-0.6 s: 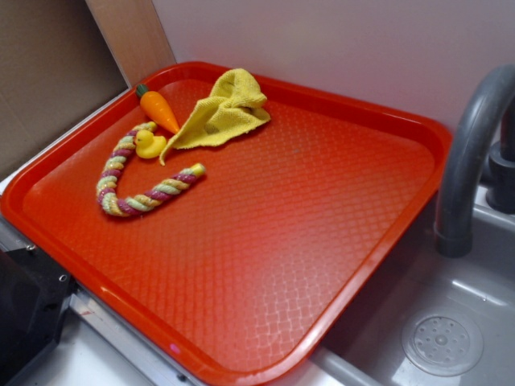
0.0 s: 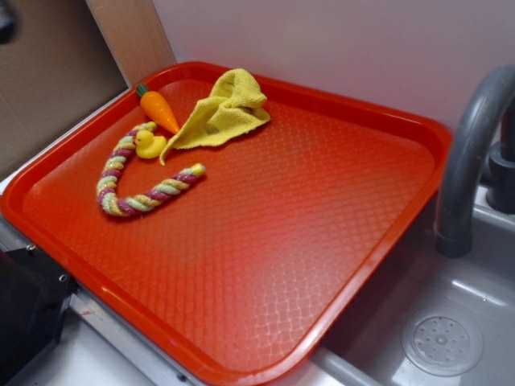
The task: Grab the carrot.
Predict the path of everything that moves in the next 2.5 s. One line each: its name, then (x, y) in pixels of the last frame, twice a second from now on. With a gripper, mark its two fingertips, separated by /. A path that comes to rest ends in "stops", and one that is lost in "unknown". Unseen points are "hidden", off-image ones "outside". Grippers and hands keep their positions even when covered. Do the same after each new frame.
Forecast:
robot's right gripper: outside/(13, 30) (73, 58)/(133, 37) (107, 67)/(157, 41) (115, 83)/(161, 60) (133, 115)/(178, 93) (147, 124)/(191, 104)

